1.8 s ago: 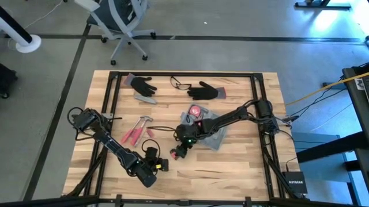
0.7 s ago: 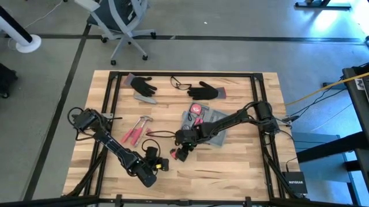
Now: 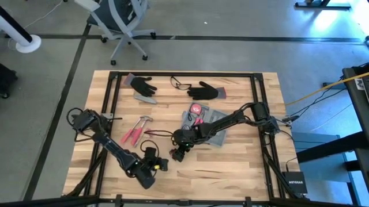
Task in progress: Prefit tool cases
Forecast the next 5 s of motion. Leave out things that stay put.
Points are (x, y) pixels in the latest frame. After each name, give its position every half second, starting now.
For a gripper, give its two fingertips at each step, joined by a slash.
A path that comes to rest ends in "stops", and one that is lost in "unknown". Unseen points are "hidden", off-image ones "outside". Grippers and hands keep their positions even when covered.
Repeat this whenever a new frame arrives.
robot's left gripper: (166, 162)/(166, 162) (167, 162)/(167, 162) (165, 162)/(165, 162) (172, 158)/(172, 158) (162, 162)/(162, 162) (164, 157)/(164, 157) (167, 154)/(167, 154) (167, 150)/(167, 150) (163, 149)/(163, 149) (166, 161)/(166, 161) (168, 160)/(168, 160)
robot's right gripper: (174, 158)/(177, 153) (172, 158)/(175, 154) (171, 156)/(174, 152) (172, 156)/(175, 153) (171, 151)/(173, 147) (181, 159)/(181, 158) (179, 152)/(179, 152) (176, 160)/(176, 160) (177, 157)/(177, 157) (177, 154)/(177, 154) (179, 151)/(179, 151)

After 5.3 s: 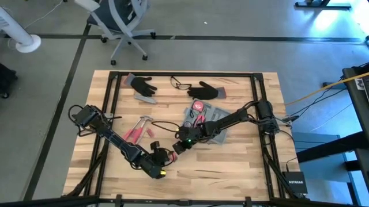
robot's left gripper: (169, 158)/(169, 158) (172, 158)/(172, 158) (172, 157)/(172, 157) (172, 157)/(172, 157) (171, 161)/(171, 161) (155, 147)/(155, 147) (159, 131)/(159, 131) (168, 109)/(168, 109) (163, 93)/(163, 93) stops
robot's right gripper: (176, 150)/(178, 149) (174, 155)/(179, 152) (176, 160)/(180, 158) (173, 159)/(178, 157) (176, 155)/(176, 155) (185, 148)/(186, 148) (191, 122)/(191, 122) (188, 115)/(188, 115) (191, 114)/(191, 114) (191, 113)/(191, 114) (191, 114)/(193, 117)

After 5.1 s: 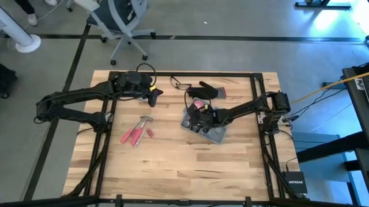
grey tool case: (206, 121) (206, 121) (206, 122) (208, 125) (209, 125) (210, 125) (209, 126) (204, 127) (199, 128) (195, 130) (194, 133)
hex key set in pink holder: hidden hidden hidden (191, 126) (192, 126) (193, 127) (192, 128) (188, 131) (183, 135) (179, 138) (178, 141)
robot's left gripper: (163, 92)/(163, 92) (165, 101)/(165, 101) (168, 112)/(168, 112) (168, 112)/(168, 112) (168, 112)/(168, 112) (170, 113)/(170, 113) (192, 123)/(192, 123) (203, 116)/(203, 116) (191, 119)/(191, 119) (183, 128)/(183, 128) (182, 122)/(182, 122)
robot's right gripper: (191, 115)/(193, 118) (192, 118)/(192, 118) (190, 119)/(193, 123) (190, 126)/(195, 129) (189, 131)/(194, 134) (191, 132)/(197, 134) (207, 134)/(208, 134) (207, 136)/(207, 136) (206, 135)/(206, 135) (204, 135)/(204, 135) (210, 130)/(210, 130)

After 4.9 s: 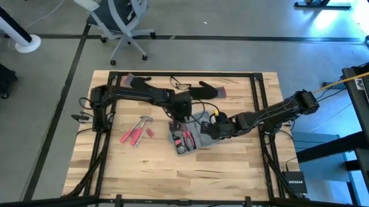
grey tool case: (194, 133) (194, 133) (190, 139) (188, 142) (188, 142) (187, 140) (186, 138) stops
hex key set in pink holder: (178, 141) (178, 141) (173, 144) (170, 146) (170, 146) hidden hidden hidden hidden hidden (168, 133)
robot's left gripper: (185, 123)/(185, 123) (165, 119)/(165, 119) (160, 117)/(160, 117) (162, 117)/(162, 117) (159, 126)/(159, 126) (156, 127)/(156, 127) (157, 131)/(157, 131) stops
robot's right gripper: (206, 131)/(206, 131) (206, 127)/(206, 127) (204, 139)/(204, 139) (188, 136)/(188, 136) (171, 145)/(171, 145) (172, 146)/(172, 146) (170, 140)/(170, 140) (166, 144)/(166, 144) (167, 145)/(167, 145) (164, 138)/(164, 138) (168, 128)/(168, 128)

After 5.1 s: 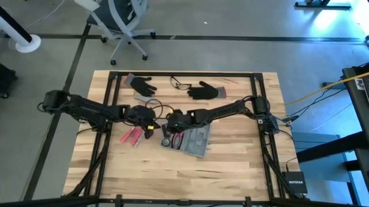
robot's left gripper: (160, 128)/(160, 128) (159, 118)/(159, 118) (153, 117)/(153, 117) (153, 117)/(153, 117) (153, 116)/(153, 116) (153, 116)/(153, 116) (153, 116)/(153, 116) (151, 114)/(151, 114) (145, 119)/(146, 120) (152, 117)/(153, 121) (154, 109)/(155, 113)
robot's right gripper: (169, 129)/(169, 129) (167, 130)/(167, 130) (168, 128)/(168, 128) (169, 128)/(169, 128) (170, 127)/(170, 127) (167, 127)/(167, 127) (167, 130)/(167, 130) (168, 110)/(168, 110) (170, 116)/(170, 116) (183, 106)/(183, 106) (198, 111)/(198, 111)

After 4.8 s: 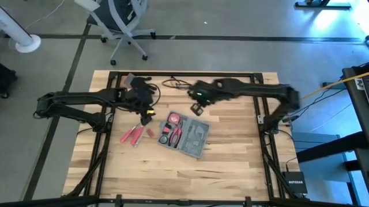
robot's left gripper: (154, 111)/(155, 115) (147, 116)/(150, 119) (144, 120)/(147, 122) (147, 127)/(149, 130) (149, 127)/(151, 130) (149, 127)/(152, 130) (146, 123)/(151, 132) (143, 124)/(150, 132) (144, 120)/(151, 130) (148, 130)/(154, 139) (151, 125)/(157, 136)
robot's right gripper: (198, 101)/(198, 101) (196, 116)/(196, 116) (198, 116)/(198, 116) (198, 116)/(198, 116) (197, 117)/(197, 117) (196, 116)/(196, 116) (196, 116)/(196, 116) (196, 117)/(196, 117) (194, 119)/(194, 119) stops

